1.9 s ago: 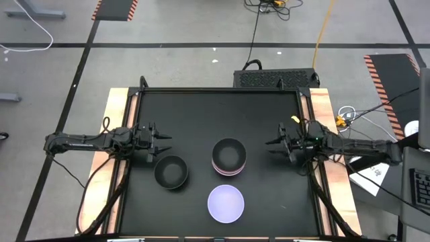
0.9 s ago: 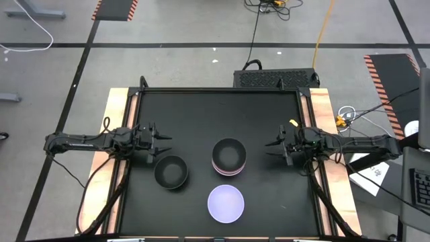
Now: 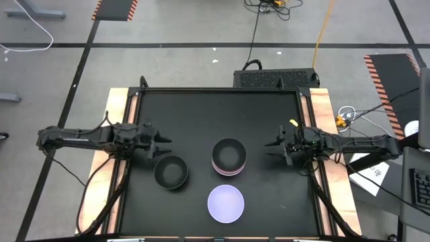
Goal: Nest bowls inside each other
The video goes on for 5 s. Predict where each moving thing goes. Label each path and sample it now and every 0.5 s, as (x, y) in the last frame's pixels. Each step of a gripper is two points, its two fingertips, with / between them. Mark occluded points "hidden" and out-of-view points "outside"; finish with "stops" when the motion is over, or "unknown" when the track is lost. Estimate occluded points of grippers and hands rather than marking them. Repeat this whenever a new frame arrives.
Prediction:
black bowl: (171, 172) (171, 172) (171, 172) (172, 171) (172, 169) (176, 167) (182, 165) (187, 163) (178, 160) (177, 159) (182, 158)
left gripper: (172, 141)/(172, 151) (169, 149)/(163, 159) (165, 152)/(159, 163) (166, 153)/(162, 161) (166, 154)/(164, 158) (172, 151)/(170, 154) (178, 147)/(177, 151) (185, 144)/(184, 147) (176, 141)/(175, 145) (173, 141)/(173, 144) (179, 138)/(178, 142)

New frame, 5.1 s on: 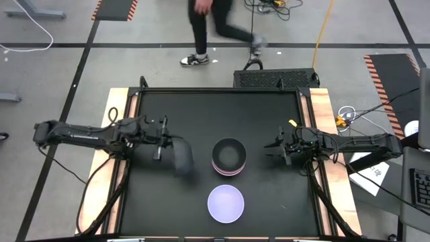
black bowl: (183, 157) (200, 140) (218, 147) (225, 157) (225, 159) (224, 159) (225, 160) (222, 160) stops
pink and black bowl stack: (229, 157) (229, 157) (229, 157) (228, 158) (225, 161) (224, 162) (225, 163) (222, 163) stops
left gripper: (180, 138)/(179, 141) (200, 122)/(198, 126) (213, 130)/(212, 134) (221, 140)/(220, 144) (223, 143)/(222, 147) (221, 143)/(221, 147) (223, 144)/(222, 148) (219, 144)/(219, 148) stops

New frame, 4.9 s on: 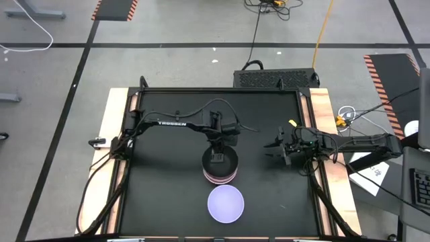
black bowl: (220, 161) (222, 159) (222, 159) (221, 158) (217, 157) (216, 161) (212, 163) stops
left gripper: (218, 145)/(218, 150) (220, 140)/(220, 151) (220, 138)/(219, 149) (216, 139)/(215, 147) (215, 141)/(214, 145) (215, 144)/(214, 148) (211, 146)/(211, 150) (212, 145)/(212, 150) (213, 145)/(212, 151) (213, 142)/(212, 154) (212, 139)/(212, 150)

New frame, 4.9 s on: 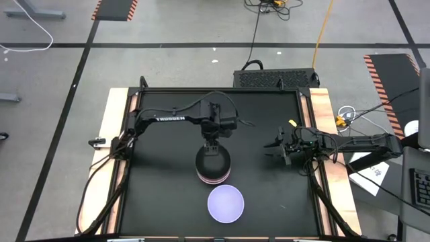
left gripper: (212, 138)/(212, 150) (211, 140)/(211, 148) (211, 141)/(211, 146) (211, 143)/(210, 147) (210, 146)/(210, 150) (211, 145)/(210, 151) (211, 142)/(210, 152) (209, 136)/(208, 148) (203, 133)/(201, 144) (191, 133)/(190, 144) (179, 134)/(179, 144)

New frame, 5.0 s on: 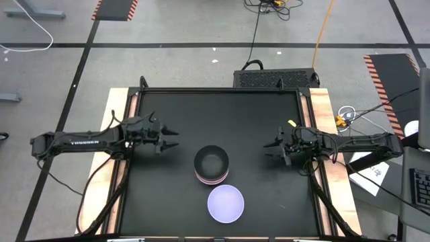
left gripper: (179, 134)/(179, 144) (175, 131)/(175, 141) (172, 128)/(172, 139) (168, 126)/(168, 137) (170, 130)/(171, 141) (172, 132)/(172, 142) stops
right gripper: (263, 147)/(265, 155) (263, 146)/(265, 154) (263, 146)/(265, 154) (263, 146)/(265, 154) (263, 146)/(265, 154) (264, 153)/(268, 161) (257, 162)/(261, 170) (252, 175)/(257, 183) (248, 184)/(254, 192) (244, 184)/(251, 193) (242, 186)/(247, 194)

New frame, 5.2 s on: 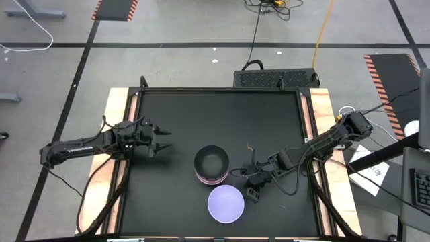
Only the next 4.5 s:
lavender bowl: (226, 204) (225, 204) (222, 206) (220, 206) (222, 205) (228, 207) (236, 205) (242, 185) (238, 160) (234, 149)
right gripper: (241, 187)/(246, 195) (237, 188)/(242, 196) (233, 186)/(239, 194) (233, 183)/(237, 191) (229, 182)/(234, 191) (230, 186)/(233, 194) (238, 185)/(239, 189) (242, 165)/(243, 170) (238, 141)/(237, 145) (234, 132)/(233, 135)

